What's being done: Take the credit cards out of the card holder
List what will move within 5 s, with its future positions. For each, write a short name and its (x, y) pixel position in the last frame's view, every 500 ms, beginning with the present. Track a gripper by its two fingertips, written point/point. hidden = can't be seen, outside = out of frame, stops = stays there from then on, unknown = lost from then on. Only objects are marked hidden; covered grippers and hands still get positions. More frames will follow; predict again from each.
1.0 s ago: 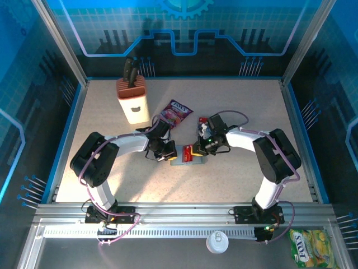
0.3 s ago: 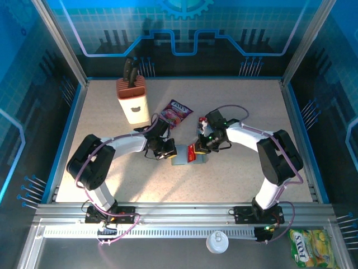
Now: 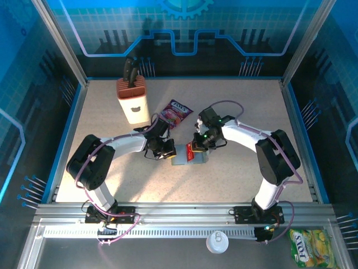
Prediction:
red credit card: (190, 151) (190, 153) (189, 153) (191, 149) (203, 135) (206, 125) (209, 116) (208, 118) stops
robot's left gripper: (174, 155)/(174, 155) (174, 156)/(174, 156) (173, 157)/(173, 157) (171, 157)/(172, 157) (170, 157)/(170, 157) (167, 155)/(169, 154) (166, 150)/(168, 149) (163, 150)/(166, 149) (159, 148)/(165, 146) (141, 144)/(158, 139) (120, 141)/(139, 136)
robot's right gripper: (193, 150)/(194, 150) (192, 151)/(193, 151) (190, 150)/(191, 150) (191, 148)/(192, 148) (208, 131)/(208, 131) (212, 118)/(212, 118) (210, 113)/(210, 112) (211, 117)/(211, 117) (211, 117)/(212, 113) (213, 120)/(224, 106) (221, 130)/(238, 120)

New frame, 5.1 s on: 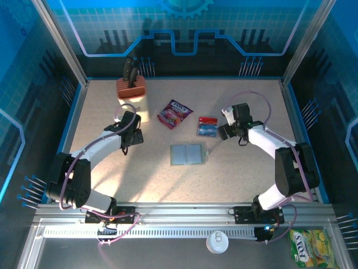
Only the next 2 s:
robot's left gripper: (116, 141)/(135, 137) (107, 137)/(126, 134) (111, 126)/(130, 123) (114, 127)/(133, 125) (114, 126)/(133, 125)
robot's right gripper: (223, 131)/(240, 122) (228, 129)/(247, 124) (231, 129)/(250, 127) (230, 126)/(249, 123) (230, 126)/(249, 123)

